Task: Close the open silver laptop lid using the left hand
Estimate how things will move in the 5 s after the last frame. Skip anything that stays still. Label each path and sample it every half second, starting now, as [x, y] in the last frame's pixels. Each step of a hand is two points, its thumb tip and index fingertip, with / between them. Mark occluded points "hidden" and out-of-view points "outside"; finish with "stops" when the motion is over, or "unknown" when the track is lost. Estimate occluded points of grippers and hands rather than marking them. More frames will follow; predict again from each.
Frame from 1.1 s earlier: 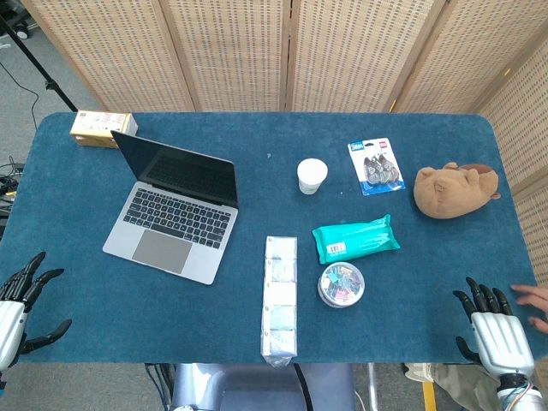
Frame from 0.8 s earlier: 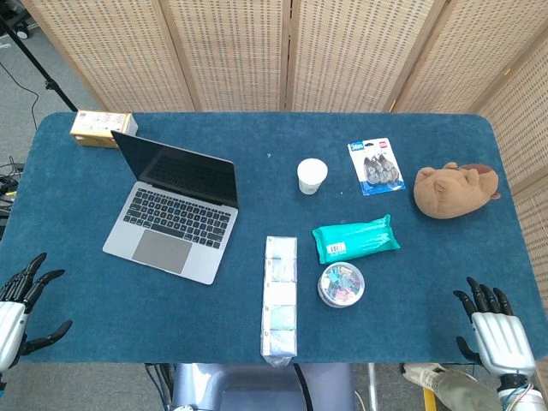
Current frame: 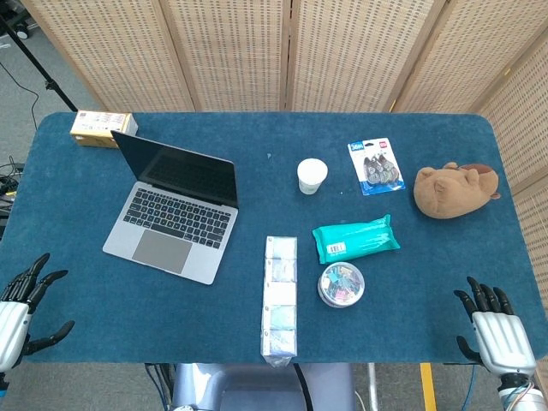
silver laptop: [175, 210] [175, 210] [175, 210] [175, 210] [175, 210] [175, 210] [175, 210] [174, 212] [172, 219] [170, 228] [168, 230]
left robot hand: [74, 322]/[68, 272] [69, 301]/[64, 250] [79, 254]/[81, 203] [102, 220]/[111, 170] [133, 199]/[141, 150] [153, 184]/[165, 136] [168, 185]/[182, 139] [174, 195]/[189, 151] [170, 213]/[186, 169] [167, 238]/[184, 195] [165, 266]/[182, 225]
right robot hand: [458, 336]/[455, 292] [460, 336]/[456, 291] [461, 336]/[457, 290] [464, 336]/[461, 291] [470, 338]/[469, 293] [472, 338]/[471, 293] [475, 336]/[474, 292] [476, 335]/[475, 291] [473, 337]/[472, 293] [470, 339]/[468, 295] [470, 342]/[467, 297]

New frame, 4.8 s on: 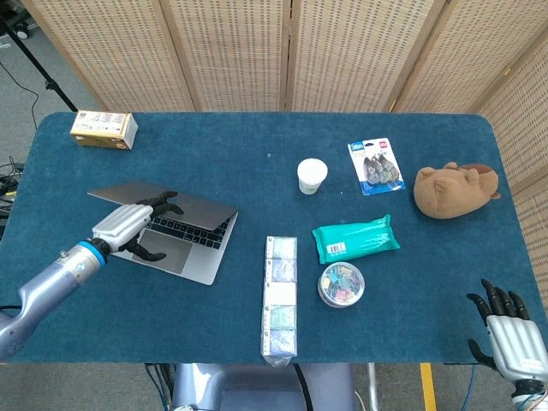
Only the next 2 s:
left robot hand: [165, 255]/[182, 213] [164, 282]/[181, 241] [160, 299]/[176, 260] [155, 303]/[171, 265] [140, 283]/[155, 241]

